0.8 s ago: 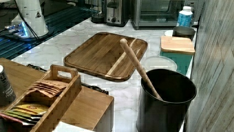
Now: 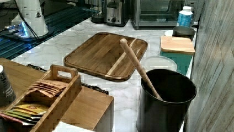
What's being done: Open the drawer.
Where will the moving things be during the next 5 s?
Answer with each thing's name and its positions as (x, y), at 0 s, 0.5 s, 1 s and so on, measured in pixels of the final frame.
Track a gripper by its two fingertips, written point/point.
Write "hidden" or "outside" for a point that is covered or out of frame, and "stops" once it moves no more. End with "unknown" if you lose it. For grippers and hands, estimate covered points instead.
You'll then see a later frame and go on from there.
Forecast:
wooden drawer with black handle: (48, 101) (48, 101) (48, 101) (48, 101) (48, 101) (48, 101) (48, 101) (49, 100) (50, 99) (52, 98) (58, 91)
black robot gripper: outside outside (67, 50)/(89, 42) (68, 55)/(90, 46) (69, 62)/(92, 52) (64, 71)/(87, 62) (58, 80)/(83, 72) (57, 83)/(82, 75) (59, 81)/(85, 73) (61, 79)/(87, 71) (69, 74)/(93, 66)

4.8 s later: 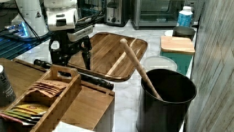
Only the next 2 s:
wooden drawer with black handle: (52, 97) (66, 83) (80, 69) stops
black robot gripper: (63, 78)/(88, 70) (78, 67)/(99, 60) (94, 55)/(110, 50) stops

